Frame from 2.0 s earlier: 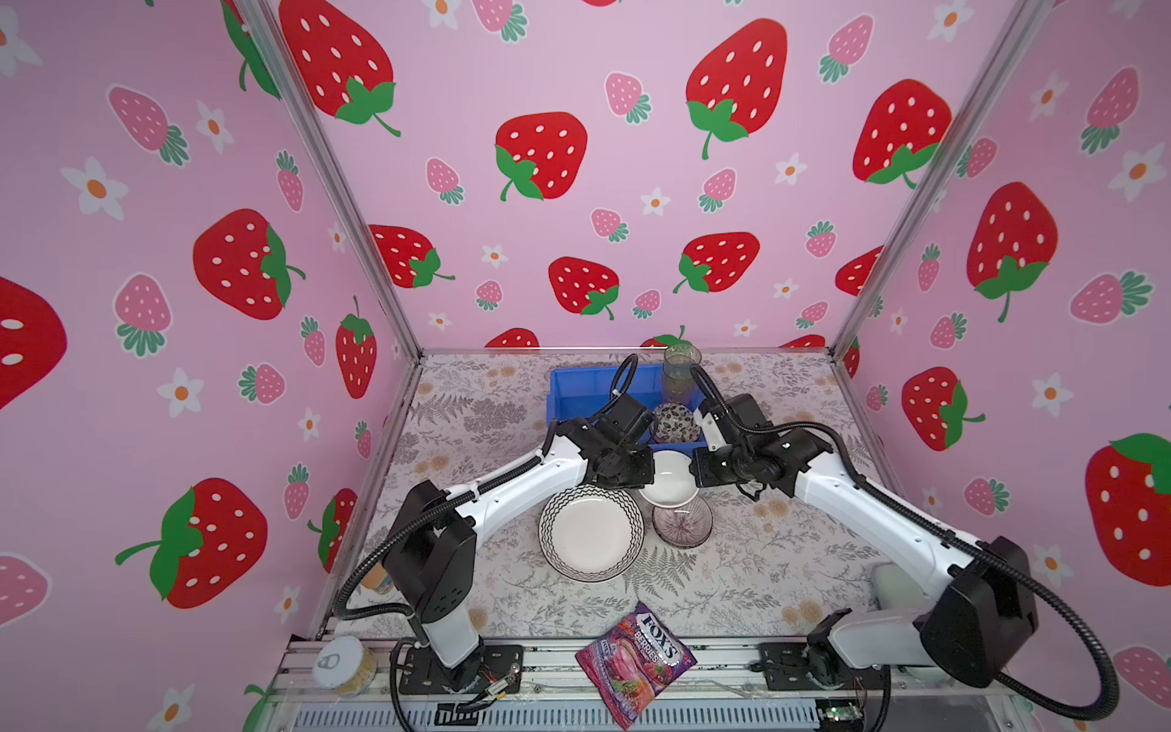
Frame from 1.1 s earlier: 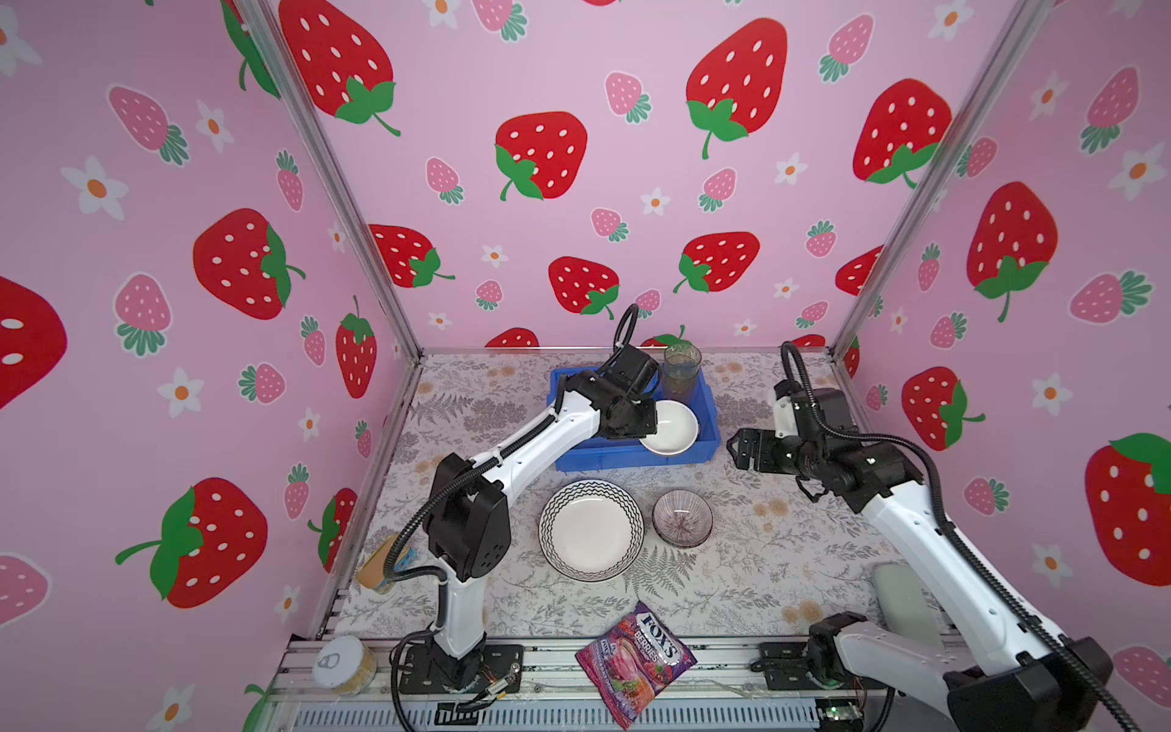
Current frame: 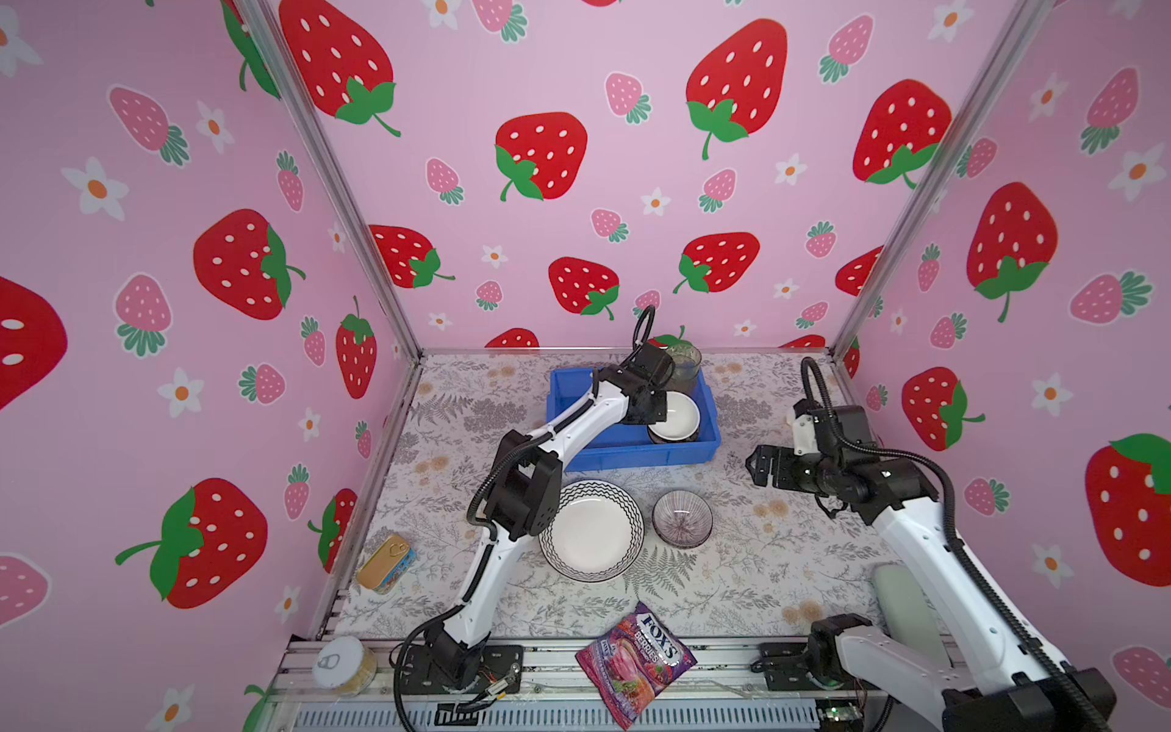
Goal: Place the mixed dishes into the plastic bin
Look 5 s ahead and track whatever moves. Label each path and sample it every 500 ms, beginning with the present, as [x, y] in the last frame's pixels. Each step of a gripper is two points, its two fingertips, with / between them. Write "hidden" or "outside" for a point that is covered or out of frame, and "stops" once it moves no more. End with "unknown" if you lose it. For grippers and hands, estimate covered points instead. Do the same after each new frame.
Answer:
robot's left gripper: [650, 409]/[653, 409] [651, 406]/[663, 406] [646, 405]/[674, 403] [623, 399]/[665, 396] [584, 427]/[629, 423] [578, 440]/[622, 434] [577, 444]/[621, 438] [578, 444]/[622, 438] [587, 462]/[631, 456] [623, 487]/[666, 486] [647, 493]/[673, 493]
robot's right gripper: [747, 459]/[790, 468] [747, 460]/[789, 469] [738, 476]/[773, 482] [701, 500]/[732, 502] [697, 504]/[714, 505] [698, 507]/[708, 508] [700, 508]/[704, 508] [705, 507]/[707, 507] [706, 503]/[707, 503] [703, 495]/[704, 495] [703, 488]/[704, 488]

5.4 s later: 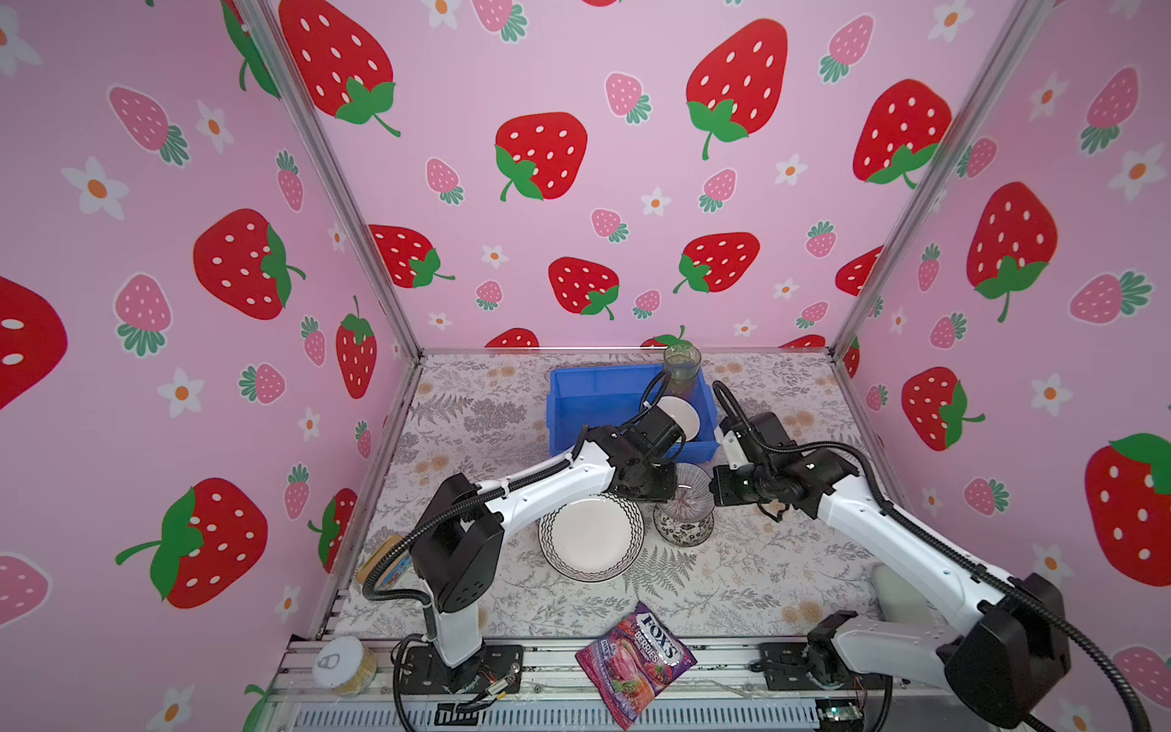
clear pinkish glass bowl: [684, 492] [683, 491] [680, 479] [672, 431] [672, 415] stops
robot's left gripper: [662, 489]/[671, 490] [666, 488]/[670, 488] [657, 474]/[660, 474] [644, 418]/[647, 417] [651, 410]/[654, 410] [654, 411]/[657, 411] [657, 410]/[665, 409] [654, 408]/[675, 406] [651, 401]/[681, 398] [652, 395]/[683, 391] [655, 405]/[686, 400]
robot's right gripper: [707, 485]/[708, 485] [710, 485]/[712, 485] [718, 462]/[748, 464] [735, 455]/[765, 459] [742, 455]/[771, 459] [742, 455]/[771, 459] [741, 455]/[770, 460] [737, 457]/[766, 461] stops

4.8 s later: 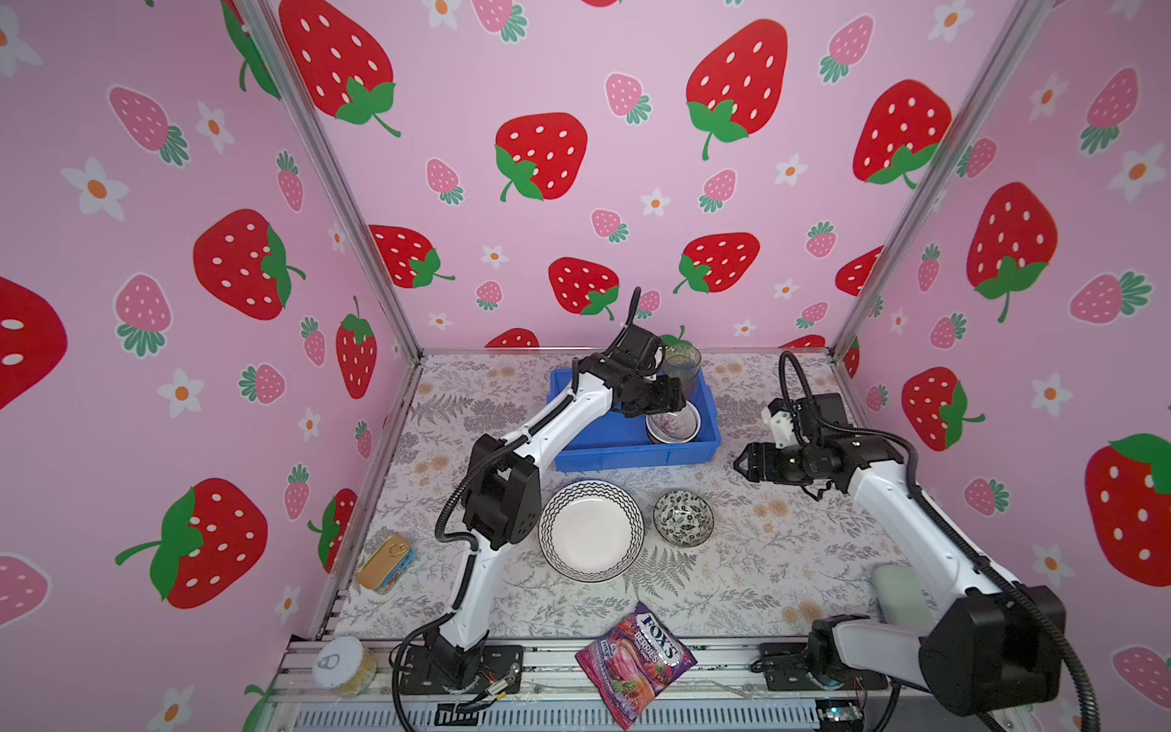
leaf-patterned bowl: [682, 518] [682, 518] [682, 518] [682, 518] [682, 518] [682, 518] [684, 513] [685, 502] stops
robot's left gripper: [654, 403]/[685, 398] [657, 408]/[686, 403] [658, 409]/[687, 404] [662, 408]/[690, 403] [651, 409]/[683, 403] [620, 442]/[655, 435] [604, 468]/[640, 460] [612, 487]/[649, 481] [643, 495]/[678, 494] [650, 492]/[670, 493] [657, 495]/[665, 496]
robot's right gripper: [735, 462]/[762, 466] [734, 462]/[762, 466] [734, 462]/[762, 466] [728, 469]/[755, 473] [704, 496]/[730, 500] [698, 502]/[711, 504] [697, 503]/[702, 503] [704, 504]/[705, 504] [704, 489]/[706, 489] stops

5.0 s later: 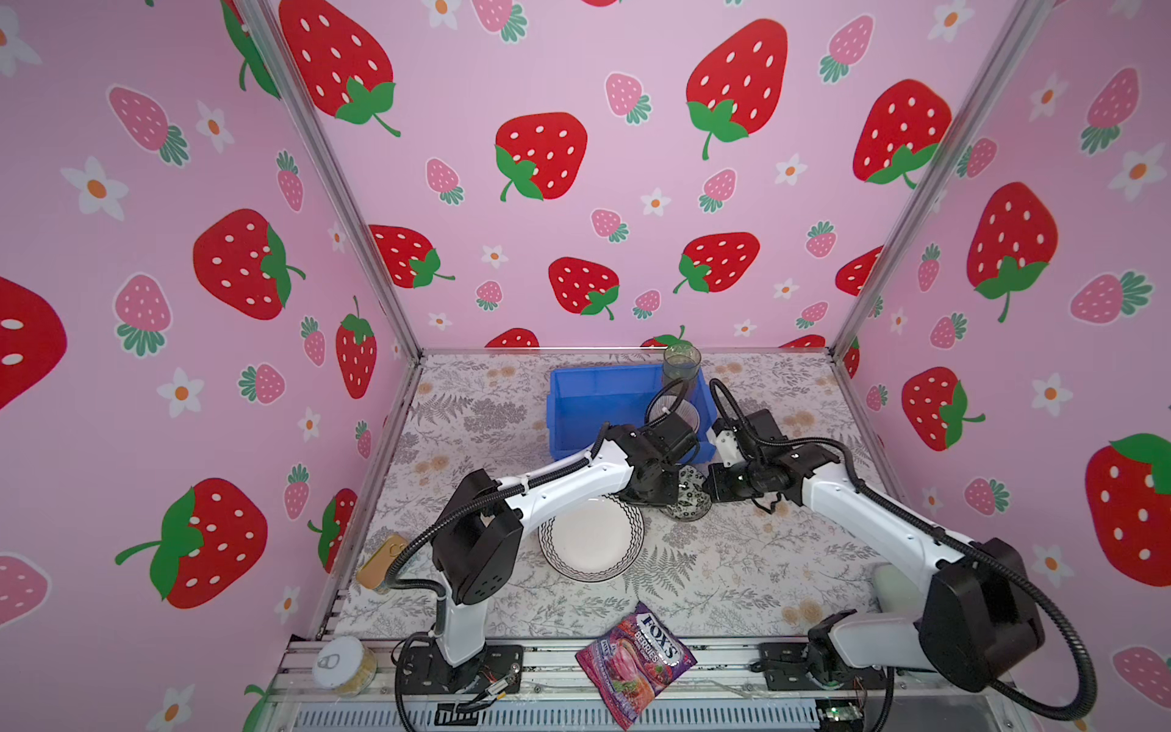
leaf-patterned bowl: [684, 494] [678, 496] [671, 497] [677, 457] [676, 423] stops
robot's left gripper: [657, 495]/[664, 495] [651, 489]/[654, 489] [647, 496]/[649, 496] [654, 441]/[657, 441] [645, 420]/[647, 420] [649, 407]/[652, 407] [650, 409]/[652, 408] [654, 408]/[656, 408] [653, 409]/[655, 409] [651, 407]/[660, 406] [648, 407]/[669, 405]
robot's right gripper: [701, 485]/[702, 485] [695, 485]/[696, 485] [694, 466]/[710, 466] [727, 459]/[753, 462] [739, 467]/[768, 471] [745, 472]/[774, 477] stops

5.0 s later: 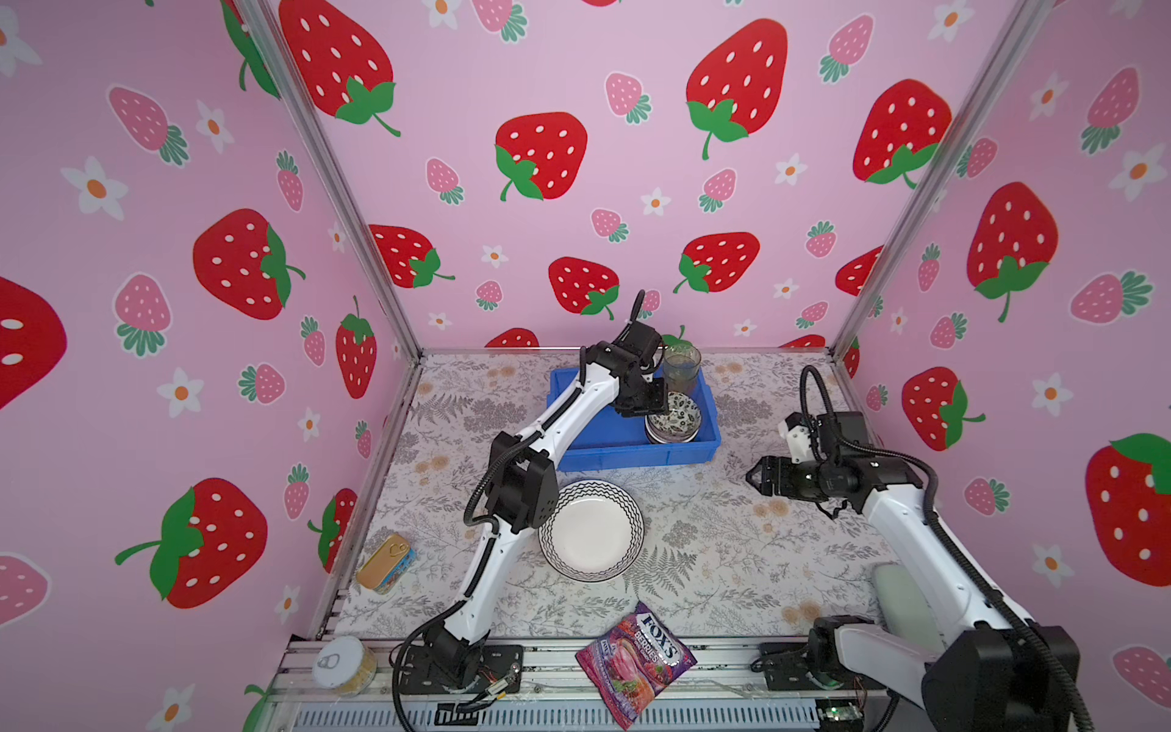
robot's left gripper: [648, 407]/[669, 405] [634, 392]/[673, 388] [551, 440]/[593, 427] [502, 506]/[543, 484] [502, 521]/[541, 497] stops
robot's right gripper: [747, 473]/[776, 479] [744, 473]/[773, 479] [681, 502]/[710, 503] [640, 523]/[663, 526] [626, 517]/[640, 519] [622, 513]/[635, 514] [624, 513]/[639, 514] stops

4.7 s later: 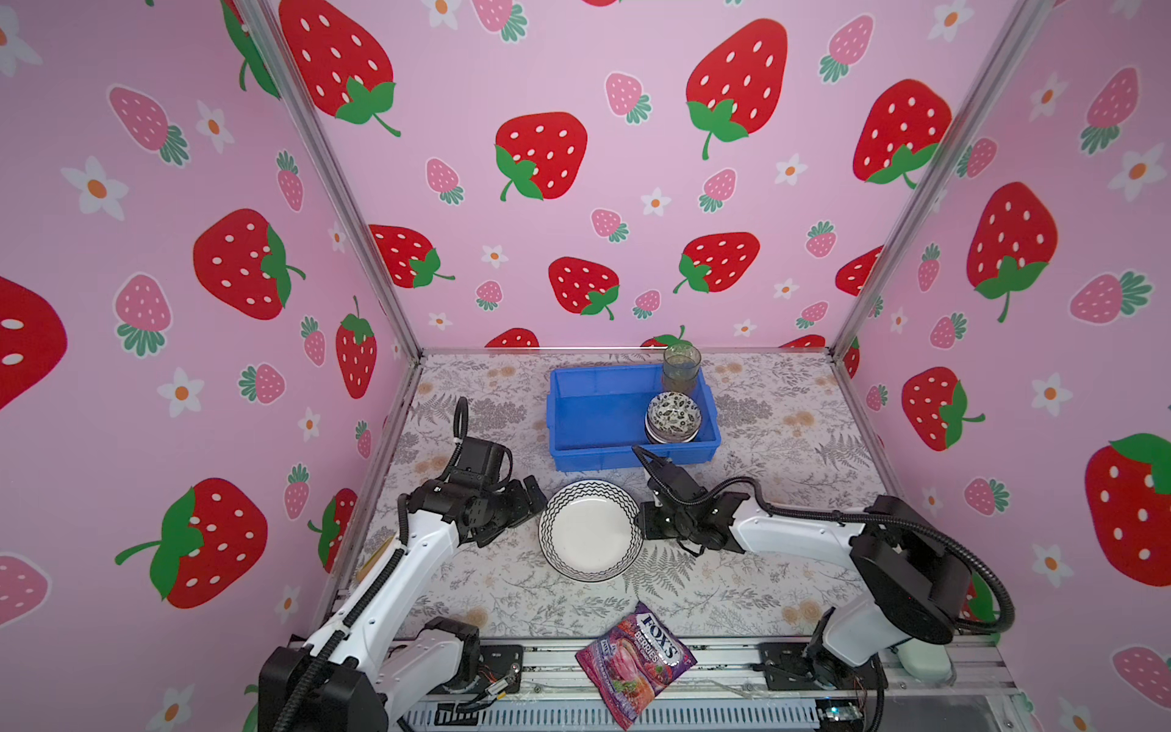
robot's left gripper: [509, 521]/[547, 497] [509, 520]/[547, 497] [510, 520]/[547, 497] [511, 525]/[549, 501] [517, 530]/[553, 506] [531, 526]/[557, 508] [543, 521]/[557, 512] stops
robot's right gripper: [631, 519]/[636, 519] [633, 516]/[636, 516] [630, 511]/[632, 511] [635, 512]/[636, 512] [638, 514]/[639, 514] [637, 512]/[638, 512] [636, 513]/[637, 513] [637, 512]/[638, 512] [640, 507]/[641, 508] [634, 502]/[641, 504] [631, 489]/[646, 493]

